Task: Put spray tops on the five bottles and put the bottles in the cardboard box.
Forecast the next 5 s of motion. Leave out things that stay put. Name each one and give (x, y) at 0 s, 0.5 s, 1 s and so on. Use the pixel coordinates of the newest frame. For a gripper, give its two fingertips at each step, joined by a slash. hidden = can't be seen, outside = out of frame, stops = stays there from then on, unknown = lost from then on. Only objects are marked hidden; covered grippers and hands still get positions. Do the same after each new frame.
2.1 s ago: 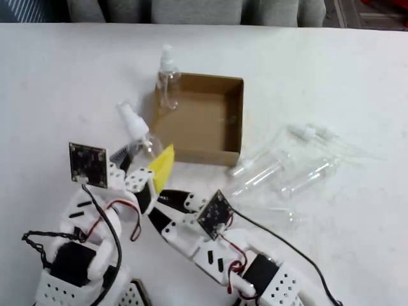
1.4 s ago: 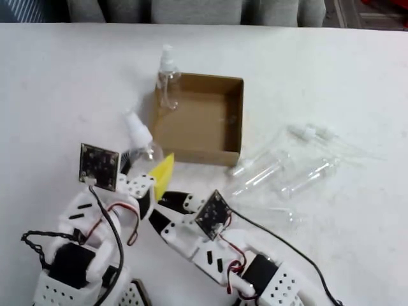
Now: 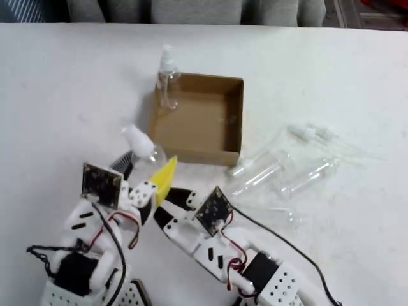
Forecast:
clear bottle with spray top: (147, 161) (140, 152) (149, 126) (157, 101) (157, 101) (163, 98) stops
left gripper: (138, 149)/(177, 156) (126, 140)/(169, 142) (135, 117)/(175, 120) (145, 94)/(181, 97) (147, 94)/(180, 96) (152, 92)/(183, 94) stops
right gripper: (152, 203)/(157, 190) (160, 196)/(164, 193) (162, 194)/(166, 190) stops

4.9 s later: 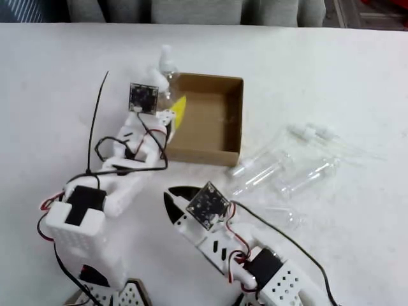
left gripper: (153, 94)/(186, 96) (153, 94)/(186, 96) (153, 97)/(198, 106) (153, 97)/(198, 106) (151, 103)/(195, 113) (147, 118)/(191, 129) (133, 133)/(179, 144) (127, 149)/(174, 156) (125, 163)/(159, 164) (128, 164)/(133, 164) (128, 164)/(133, 165)
right gripper: (164, 192)/(168, 188) (164, 192)/(168, 188) (164, 192)/(168, 188) (164, 192)/(168, 188) (164, 192)/(168, 188) (164, 192)/(168, 188) (164, 192)/(168, 188) (185, 177)/(189, 173) (228, 159)/(234, 157) (270, 155)/(276, 156) (291, 165)/(298, 165)

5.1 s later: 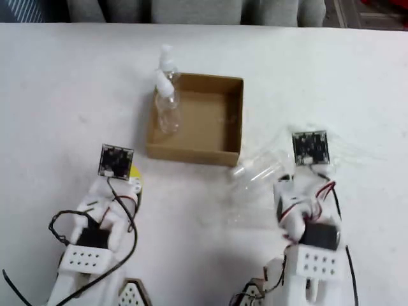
clear bottle without top: (264, 216) (264, 216) (255, 218) (226, 214) (202, 205) (200, 203) (198, 202) (198, 202) (198, 202) hidden hidden
left gripper: (128, 164)/(133, 165) (128, 164)/(133, 165) (128, 164)/(133, 165) (128, 164)/(133, 165) (132, 168)/(136, 169) (142, 176)/(146, 179) (159, 185)/(161, 191) (177, 194)/(173, 231) (192, 189)/(193, 231) (204, 182)/(206, 221) (207, 183)/(210, 219)
right gripper: (296, 167)/(302, 167) (328, 199)/(334, 201) (313, 206)/(319, 208) (274, 198)/(279, 198) (255, 195)/(261, 194) (280, 202)/(286, 203) (302, 208)/(309, 209) stops

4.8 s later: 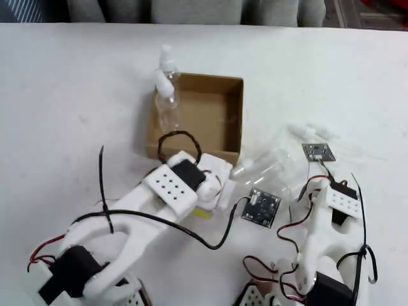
clear bottle without top: hidden hidden hidden hidden hidden hidden hidden (134, 220) (132, 220) (131, 214) (126, 212)
left gripper: (207, 182)/(210, 218) (207, 185)/(210, 221) (210, 191)/(215, 224) (212, 193)/(214, 222) (199, 192)/(213, 223) (178, 194)/(201, 221) (156, 197)/(187, 217) (134, 200)/(172, 214) (129, 197)/(170, 211) (130, 196)/(160, 205) (127, 194)/(155, 203)

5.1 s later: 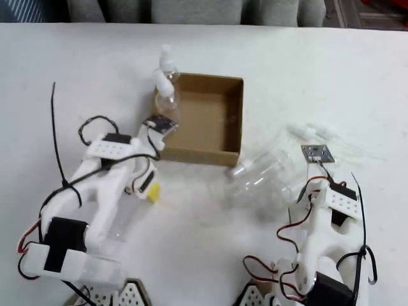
clear bottle without top: (125, 212) (126, 215) (127, 219) (125, 220) (124, 219) (124, 217) (119, 209) (112, 200) (111, 200) (111, 197) (111, 196)
left gripper: (126, 194)/(154, 203) (123, 197)/(157, 207) (121, 200)/(159, 214) (118, 202)/(157, 215) (114, 203)/(154, 214) (116, 203)/(151, 212) (113, 196)/(143, 202) (104, 186)/(133, 190) (103, 185)/(132, 189) stops
right gripper: (301, 209)/(307, 210) (301, 209)/(307, 210) (301, 209)/(307, 210) (301, 209)/(307, 210) (301, 209)/(307, 210) (301, 209)/(307, 210) (302, 208)/(309, 209) (317, 189)/(324, 190) (332, 156)/(339, 156) (335, 143)/(344, 136) (334, 136)/(343, 123)

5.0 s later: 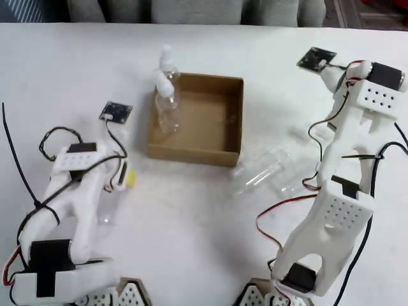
white spray top with tube: (327, 135) (327, 135) (327, 135) (327, 135) (330, 135) (378, 120) hidden hidden hidden hidden (345, 239)
right gripper: (333, 136)/(343, 122) (326, 140)/(332, 124) (323, 142)/(326, 126) (325, 139)/(328, 129) (328, 138)/(330, 130) (374, 122)/(379, 116) (379, 171)/(386, 169) (357, 210)/(365, 211) (343, 224)/(351, 225) (341, 224)/(349, 224) (340, 223)/(347, 224)

